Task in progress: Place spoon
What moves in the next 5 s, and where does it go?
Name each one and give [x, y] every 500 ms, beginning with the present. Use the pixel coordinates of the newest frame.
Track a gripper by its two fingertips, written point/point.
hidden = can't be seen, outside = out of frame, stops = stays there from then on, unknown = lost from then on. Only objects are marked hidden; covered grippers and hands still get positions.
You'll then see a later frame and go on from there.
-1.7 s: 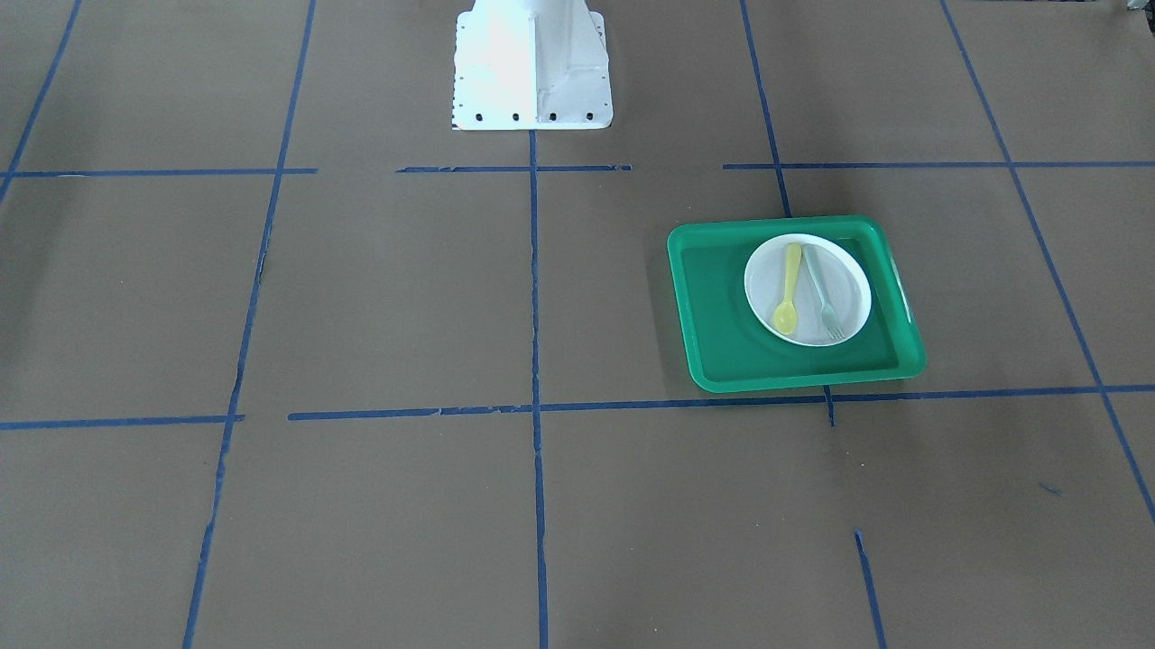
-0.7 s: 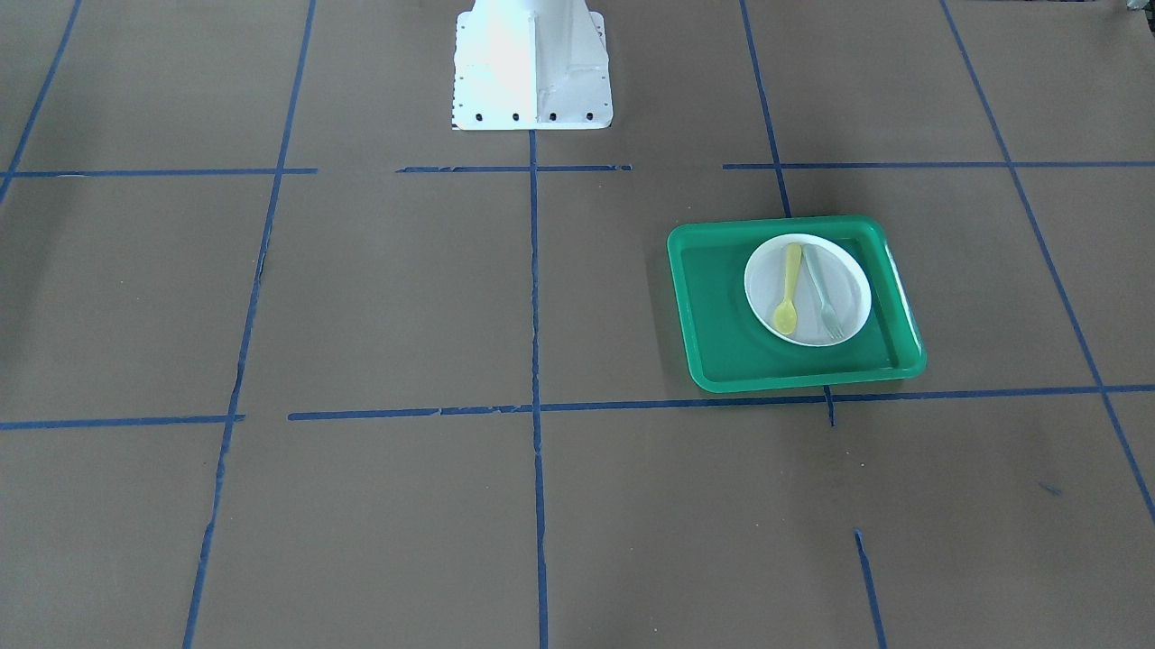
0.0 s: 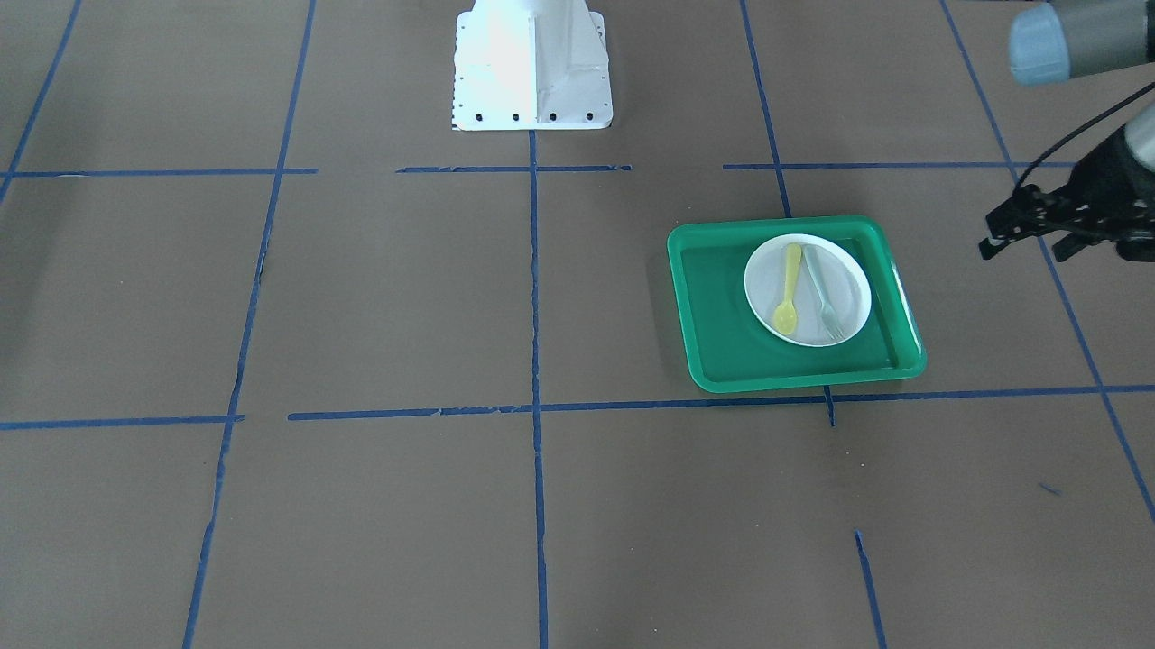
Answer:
yellow plastic spoon: [789, 292] [789, 292] [789, 292] [788, 292] [787, 293] [785, 294] [787, 290] [792, 281] [791, 271] [748, 285] [736, 293]
robot's left gripper: [992, 259]/[923, 260] [874, 276]/[810, 282] [824, 295]/[770, 299] [811, 304]/[764, 306] [802, 304]/[764, 305] [793, 305]/[773, 305] [789, 303]/[779, 304] [794, 288]/[784, 288] [798, 275]/[788, 274] [753, 292]/[743, 292] [733, 306]/[723, 306]

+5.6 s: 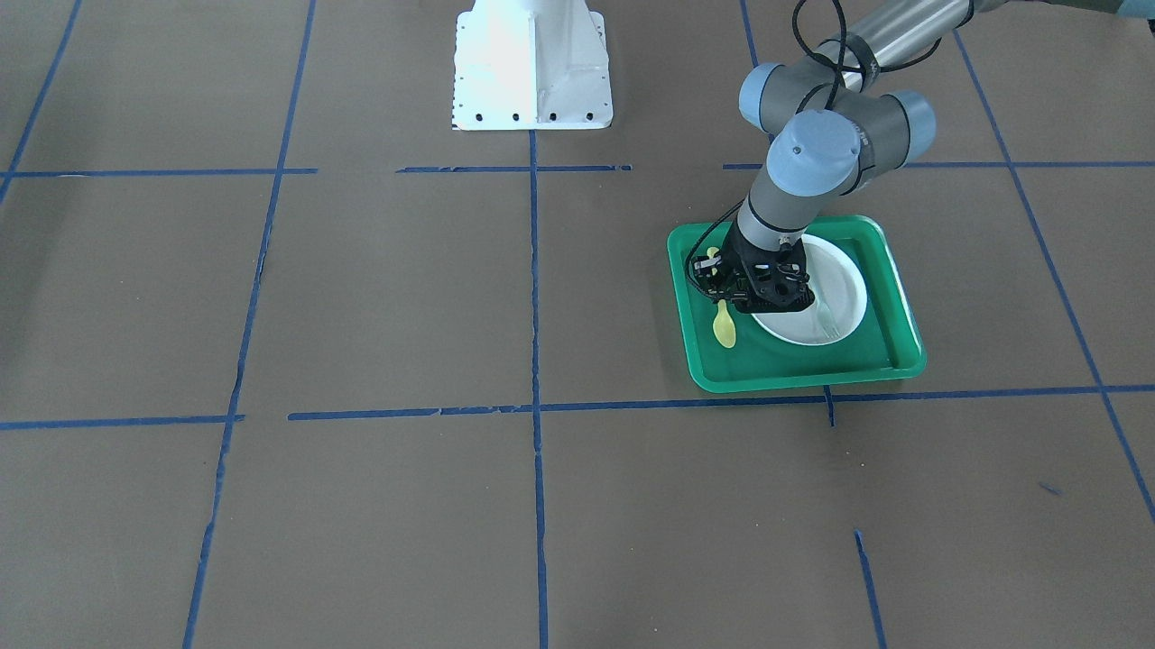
robot's left gripper: [727, 308]/[713, 309] [739, 304]/[698, 304] [780, 291]/[713, 289] [948, 321]/[864, 311] outside/[1150, 303] outside outside outside outside stops

